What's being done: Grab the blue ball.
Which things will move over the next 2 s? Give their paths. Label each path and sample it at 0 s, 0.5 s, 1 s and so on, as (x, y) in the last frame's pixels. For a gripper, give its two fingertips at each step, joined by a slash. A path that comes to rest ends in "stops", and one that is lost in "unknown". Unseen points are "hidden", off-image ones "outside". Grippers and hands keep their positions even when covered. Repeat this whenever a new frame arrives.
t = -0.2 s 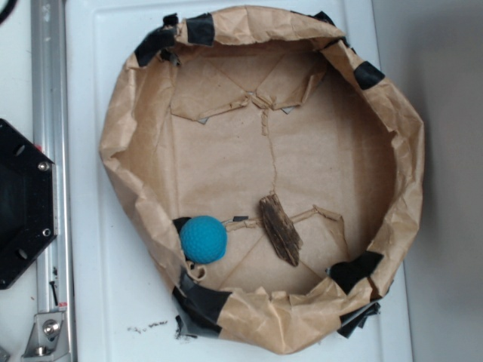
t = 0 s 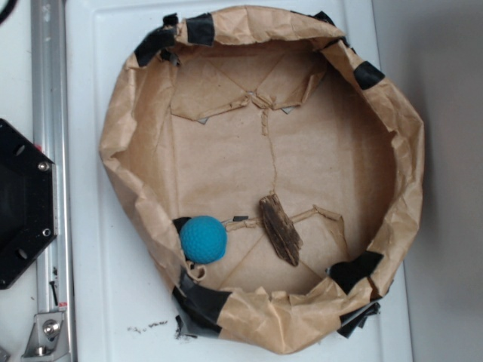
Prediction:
robot gripper: outside (149, 102)/(174, 228) (181, 153)/(253, 241) (184, 192)/(225, 256) (186, 215)/(208, 265)

